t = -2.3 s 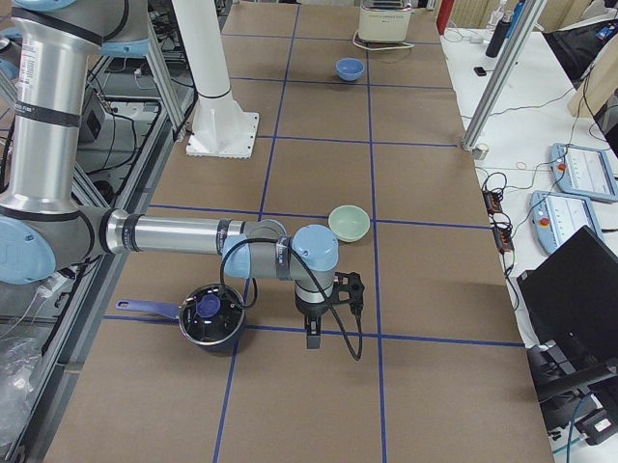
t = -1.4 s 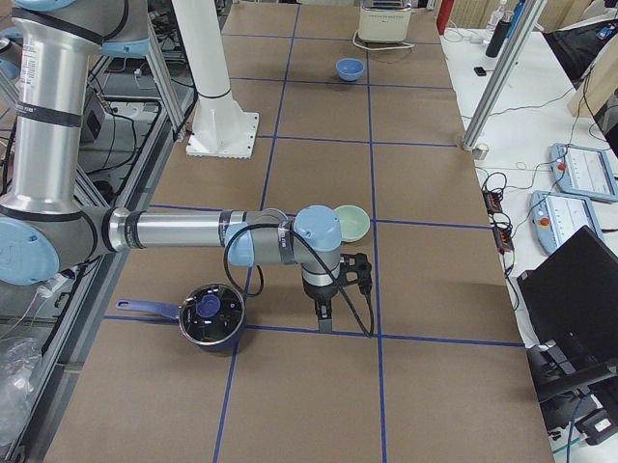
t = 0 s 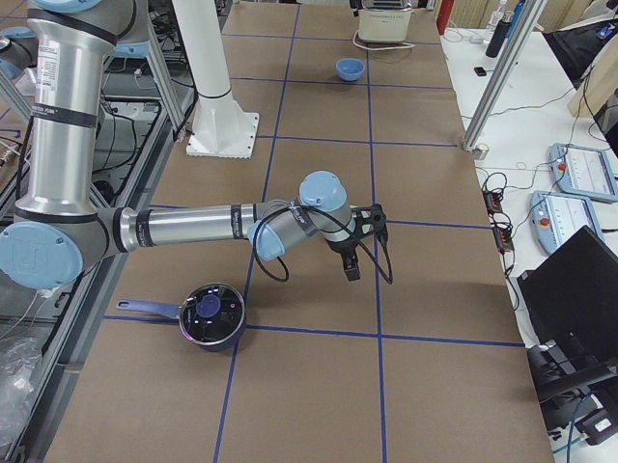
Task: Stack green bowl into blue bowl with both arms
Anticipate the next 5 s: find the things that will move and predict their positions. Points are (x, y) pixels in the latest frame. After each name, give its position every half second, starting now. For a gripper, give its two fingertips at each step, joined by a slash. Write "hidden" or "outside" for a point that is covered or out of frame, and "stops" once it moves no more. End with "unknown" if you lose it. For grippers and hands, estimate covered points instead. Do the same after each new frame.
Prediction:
blue bowl: (350, 69) (350, 69) (350, 69) (351, 68) (348, 88) (344, 108) (341, 121) (337, 130) stops
left gripper: (354, 280)/(352, 270) (352, 278)/(350, 268) (351, 277)/(350, 267) (351, 277)/(350, 267) (352, 276)/(350, 267) (352, 276)/(350, 266) (352, 276)/(351, 266) (352, 276)/(351, 266) (352, 274)/(351, 264) (352, 271)/(351, 262) (351, 266)/(350, 256)
right gripper: (355, 16)/(355, 13) (351, 47)/(351, 42) (352, 62)/(351, 57) (352, 63)/(352, 60) (349, 82)/(349, 79) (345, 100)/(345, 98) (342, 114)/(341, 111) (337, 122)/(337, 119) (338, 114)/(337, 110) (340, 96)/(340, 92) (342, 82)/(342, 77)

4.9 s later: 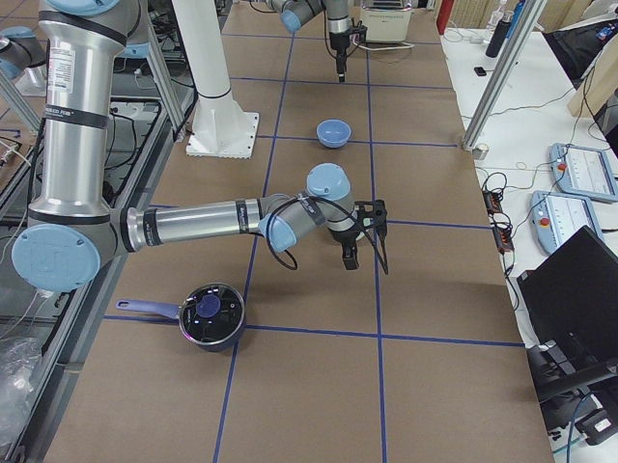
green bowl: (349, 223) (349, 223) (349, 223) (349, 223) (349, 223) (349, 222) (349, 221) (352, 206) (362, 158) (354, 122) (340, 117)
left gripper: (352, 269)/(351, 259) (346, 250)/(345, 241) (343, 238)/(343, 230) (346, 241)/(346, 232) (349, 243)/(349, 234) (350, 243)/(350, 235) (350, 240)/(350, 235) (352, 224)/(352, 220) (358, 174)/(359, 171) (348, 135)/(350, 133) (333, 128)/(335, 126)

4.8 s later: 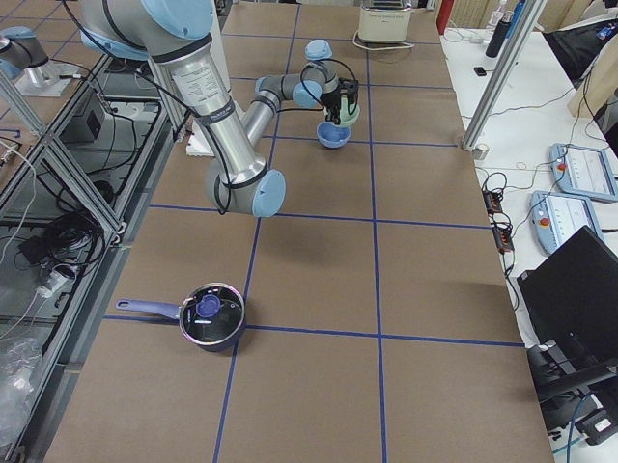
green bowl: (342, 113) (337, 121) (333, 129) (333, 130) (333, 130) (333, 130) hidden hidden hidden hidden (333, 130)
left gripper: (335, 124)/(337, 123) (331, 132)/(333, 130) (327, 139)/(329, 136) (327, 140)/(330, 135) (327, 140)/(330, 135) (334, 147)/(337, 140) (354, 162)/(356, 156) (374, 178)/(375, 171) (376, 210)/(376, 203) (346, 271)/(347, 262) (315, 332)/(317, 321)

